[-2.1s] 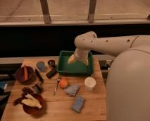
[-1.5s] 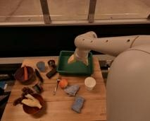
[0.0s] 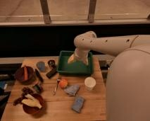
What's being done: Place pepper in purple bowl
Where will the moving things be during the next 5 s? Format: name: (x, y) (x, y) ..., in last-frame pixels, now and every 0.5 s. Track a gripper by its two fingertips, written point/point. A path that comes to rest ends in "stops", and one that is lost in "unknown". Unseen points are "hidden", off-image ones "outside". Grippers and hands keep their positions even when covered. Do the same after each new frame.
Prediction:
robot's right gripper: (69, 65)/(84, 65) (59, 63)/(75, 61) (40, 63)/(56, 58) (32, 64)/(49, 58) (29, 65)/(45, 58) (13, 68)/(28, 60) (11, 68)/(26, 60) (7, 76)/(23, 68) (5, 78)/(20, 71) (9, 78)/(23, 71) (11, 78)/(25, 73)

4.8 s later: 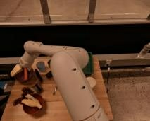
orange-red pepper: (26, 73) (26, 73) (26, 73) (26, 73) (26, 73) (25, 73) (21, 74) (19, 75) (19, 73) (21, 68) (26, 65)
purple bowl: (24, 75) (24, 75) (24, 75) (24, 75) (24, 75) (24, 74) (24, 74) (25, 74) (27, 75) stops
robot's right gripper: (11, 78)/(26, 72) (10, 78)/(24, 73) (11, 79)/(25, 73) (13, 78)/(27, 72) (12, 79)/(26, 73) (11, 81)/(25, 75) (11, 81)/(23, 76) (16, 79)/(19, 78) (17, 77)/(18, 76) (18, 70)/(18, 70) (24, 66)/(25, 66)

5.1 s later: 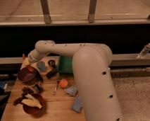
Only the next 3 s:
orange-red pepper: (28, 64) (29, 64) (24, 66) (19, 69) (14, 71) (19, 71) (22, 70)
robot's right gripper: (25, 66)/(26, 65) (27, 65)/(28, 65) (23, 67)/(24, 66) (16, 70)/(17, 70) (10, 73)/(14, 72) (17, 74)/(23, 71) (15, 74)/(25, 71)

